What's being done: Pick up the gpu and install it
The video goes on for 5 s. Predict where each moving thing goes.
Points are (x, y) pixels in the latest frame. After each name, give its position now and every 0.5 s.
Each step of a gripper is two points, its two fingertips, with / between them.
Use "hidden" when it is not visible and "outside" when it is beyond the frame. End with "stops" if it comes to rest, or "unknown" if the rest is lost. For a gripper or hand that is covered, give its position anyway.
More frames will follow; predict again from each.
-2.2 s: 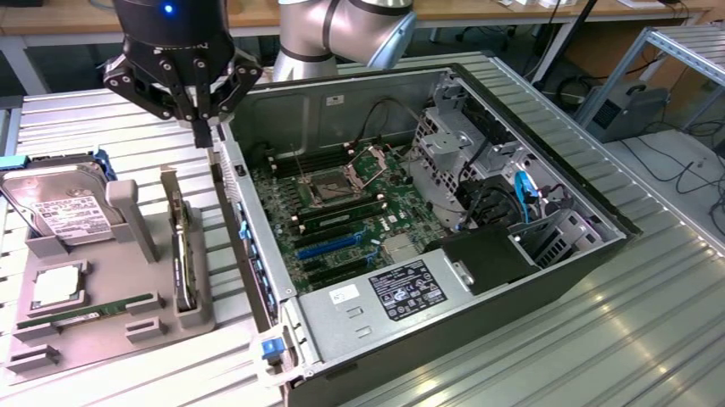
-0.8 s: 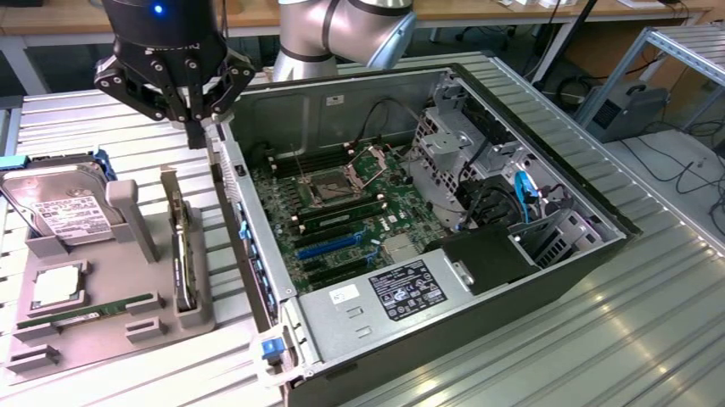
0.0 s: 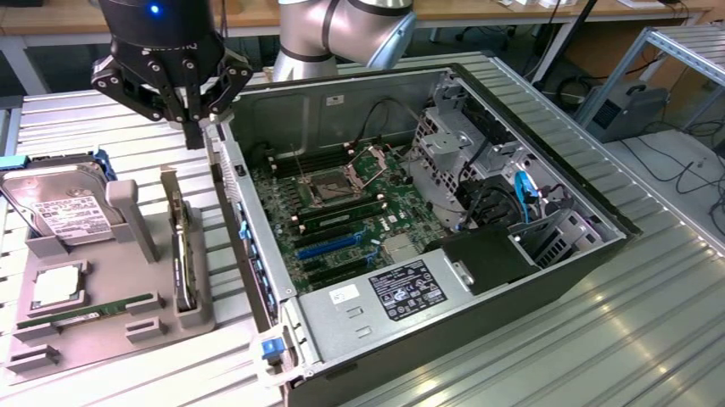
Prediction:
gripper: (197, 145)/(196, 145) (195, 145)/(194, 146) (191, 146)/(191, 146) (188, 147)/(188, 147) (185, 147)/(185, 147) (182, 148)/(181, 148) (179, 148)/(179, 148) stops

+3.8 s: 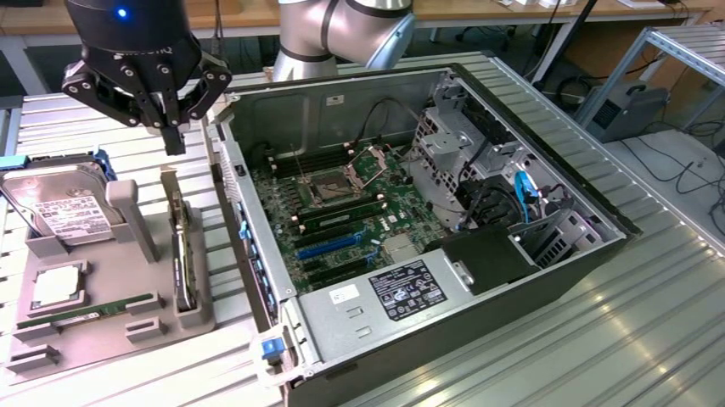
gripper: (178, 150)/(177, 150) (177, 153)/(177, 153) (177, 153)/(177, 153) (178, 154)/(177, 154) (178, 156)/(177, 156) (178, 158)/(178, 158) (179, 162)/(179, 163) (180, 167)/(180, 167) (181, 171)/(181, 171) stops

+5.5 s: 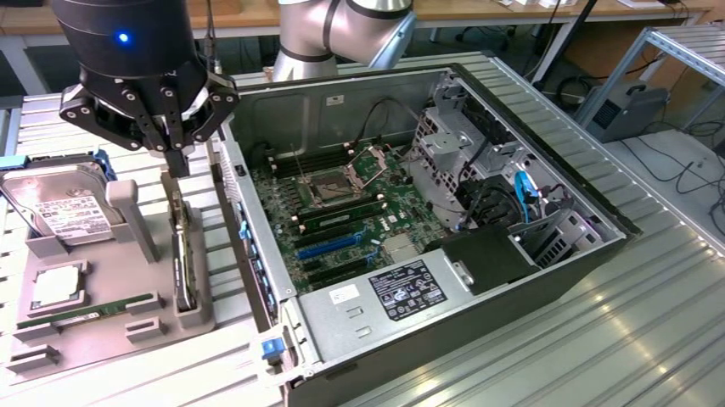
gripper: (182, 173)/(181, 173) (187, 172)/(176, 174) (199, 170)/(163, 175) (197, 172)/(161, 177) (194, 176)/(158, 182) (188, 180)/(152, 186) (184, 183)/(148, 189) (181, 185)/(145, 191) (178, 187)/(142, 193) stops

